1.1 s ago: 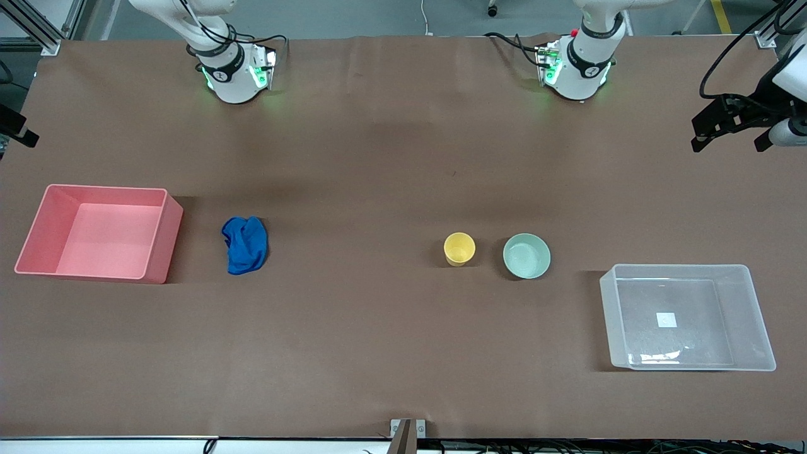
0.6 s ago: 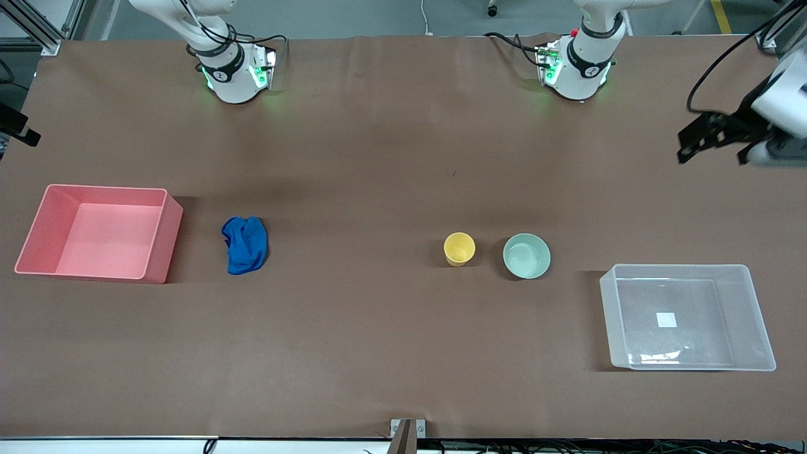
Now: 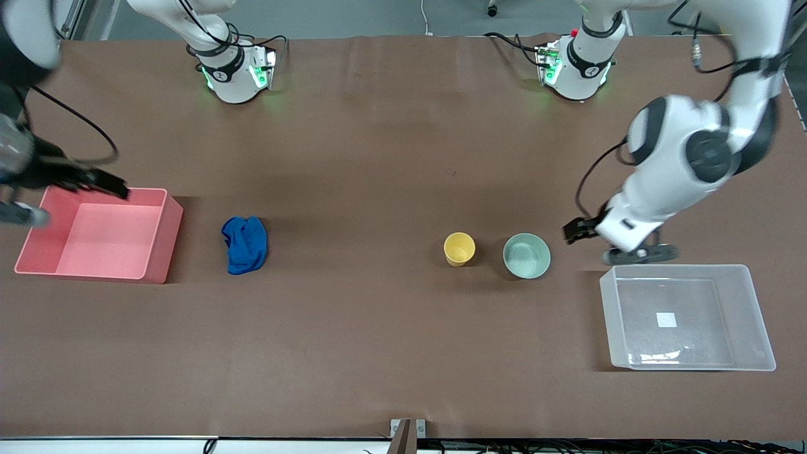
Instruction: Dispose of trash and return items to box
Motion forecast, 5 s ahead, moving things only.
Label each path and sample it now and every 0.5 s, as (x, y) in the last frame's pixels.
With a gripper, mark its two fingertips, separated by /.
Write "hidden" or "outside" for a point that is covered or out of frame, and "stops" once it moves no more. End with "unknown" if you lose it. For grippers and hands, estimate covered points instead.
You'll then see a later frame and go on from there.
blue cloth: (246, 245) (246, 245) (246, 245) (245, 245) (201, 225) (120, 213) (110, 224) (126, 233) (135, 237) stops
green bowl: (526, 256) (526, 256) (526, 256) (544, 266) (654, 281) (668, 296) (645, 295) stops
robot's left gripper: (570, 241)/(608, 238) (533, 253)/(562, 248) (540, 256)/(546, 255) (564, 265)/(564, 264) (685, 281)/(687, 281) (685, 298)/(686, 298) (661, 295)/(667, 294) (674, 301)/(708, 300) (545, 273)/(584, 269) (462, 259)/(493, 252) (461, 253)/(482, 249)
robot's right gripper: (82, 190)/(127, 196) (172, 235)/(209, 239) (213, 240)/(245, 242) (230, 244)/(245, 245) (205, 225)/(207, 226) (95, 205)/(98, 205) (94, 222)/(96, 222) (108, 226)/(116, 225) (71, 223)/(106, 223) (20, 185)/(64, 192) outside/(21, 126)

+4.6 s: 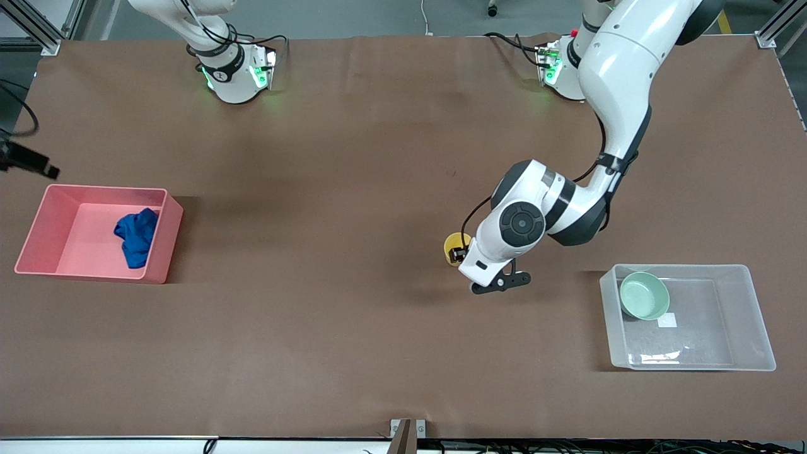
yellow cup: (459, 248) (459, 248) (541, 265) (623, 281) (666, 289) (648, 285) stops
robot's left gripper: (459, 258)/(488, 252) (465, 252)/(479, 249) (483, 266)/(484, 266) (636, 295)/(637, 295) (686, 289)/(687, 289) (661, 285)/(662, 285) (659, 291)/(678, 290) (724, 279)/(777, 282) (715, 198)/(775, 199) (689, 149)/(748, 150) (678, 127)/(735, 128)
robot's right gripper: (8, 165)/(54, 172) outside/(29, 130) outside/(36, 142) stops

